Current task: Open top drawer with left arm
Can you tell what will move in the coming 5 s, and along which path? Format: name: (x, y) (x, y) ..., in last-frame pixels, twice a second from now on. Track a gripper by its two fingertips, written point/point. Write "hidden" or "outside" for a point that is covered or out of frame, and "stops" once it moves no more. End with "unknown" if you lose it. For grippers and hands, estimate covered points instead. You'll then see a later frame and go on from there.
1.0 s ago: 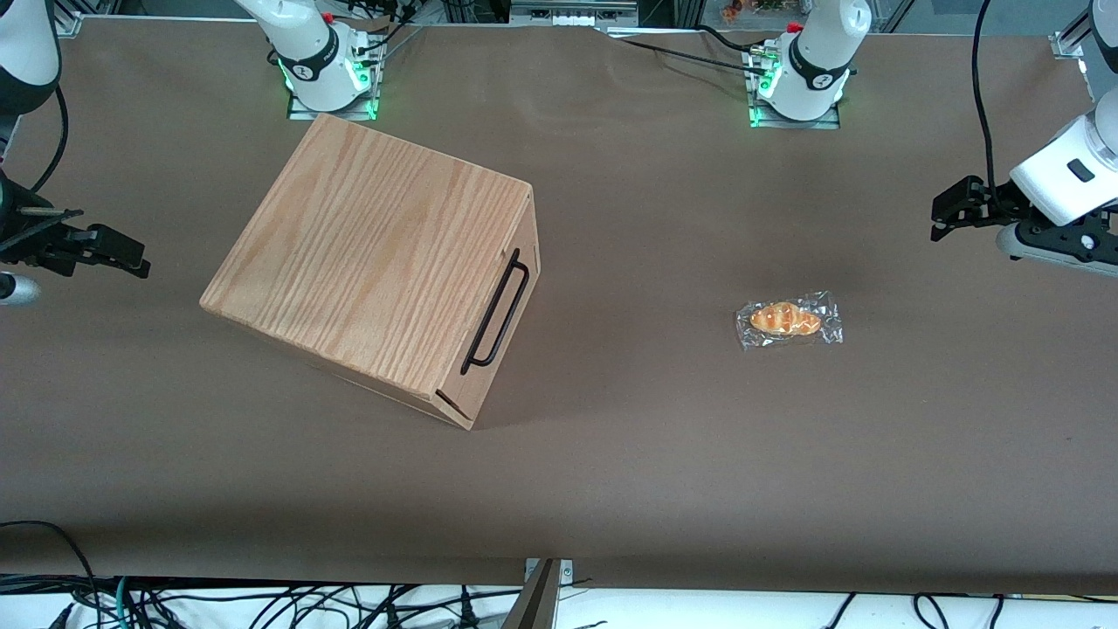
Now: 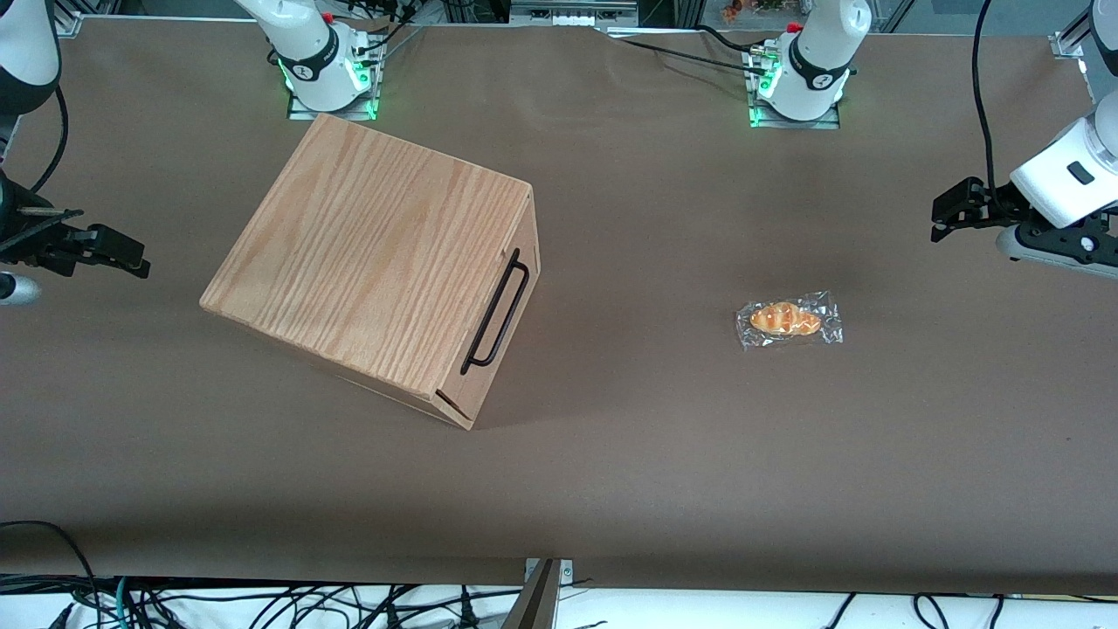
wooden top drawer with black handle: (398, 274) (398, 274) (398, 274) (398, 274) (398, 274) (398, 274) (398, 274) (398, 274) (398, 274) (426, 284) (481, 303)
gripper: (937, 236)/(1011, 251) (937, 233)/(1011, 249) (935, 228)/(1008, 244) (839, 226)/(897, 250) (704, 252)/(762, 280) (591, 295)/(646, 322) (522, 309)/(574, 337) (503, 313)/(553, 341) (502, 314)/(551, 340) (526, 329)/(574, 356) (582, 347)/(633, 370)

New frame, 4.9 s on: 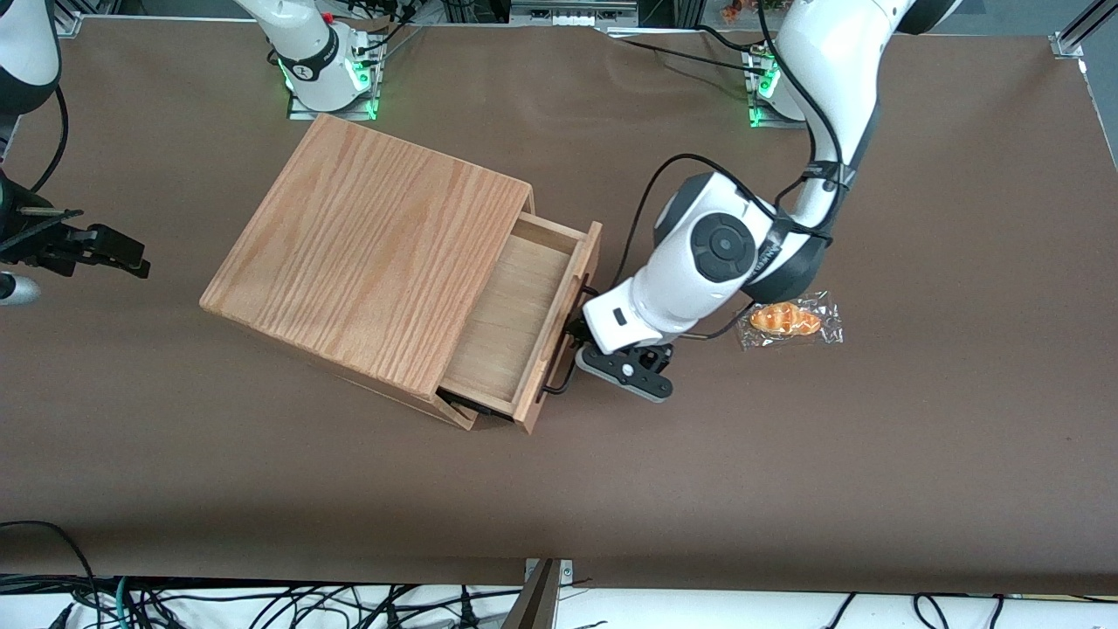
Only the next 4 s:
wooden top drawer with black handle: (473, 301) (514, 314) (523, 317) stops
gripper: (574, 345)/(625, 368) (613, 355)/(664, 377) (626, 358)/(676, 380) (632, 348)/(683, 366) (680, 313)/(734, 331) (815, 270)/(881, 282) (894, 262)/(965, 271) (901, 224)/(971, 238) (900, 227)/(969, 237)

